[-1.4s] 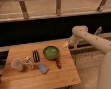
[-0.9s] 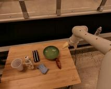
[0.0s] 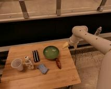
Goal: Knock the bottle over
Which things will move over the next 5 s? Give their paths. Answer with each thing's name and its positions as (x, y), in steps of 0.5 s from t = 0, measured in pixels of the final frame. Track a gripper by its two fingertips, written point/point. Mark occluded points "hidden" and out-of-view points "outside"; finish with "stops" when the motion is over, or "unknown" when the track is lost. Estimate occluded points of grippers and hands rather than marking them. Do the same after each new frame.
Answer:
robot's right gripper: (63, 48)/(73, 48) (63, 49)/(73, 48) (66, 49)/(70, 49) (66, 51)/(66, 51) (60, 59)/(61, 58) (60, 59)/(60, 59) (51, 60)/(51, 60) (43, 62)/(44, 62) (44, 65)/(44, 64) (39, 68)/(39, 67) (34, 68)/(34, 67)

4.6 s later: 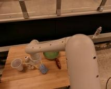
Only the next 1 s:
clear plastic bottle with white cap: (29, 63) (28, 62) (26, 59)
robot's right gripper: (38, 68)/(38, 67) (32, 67)/(33, 67) (31, 61)/(31, 60)

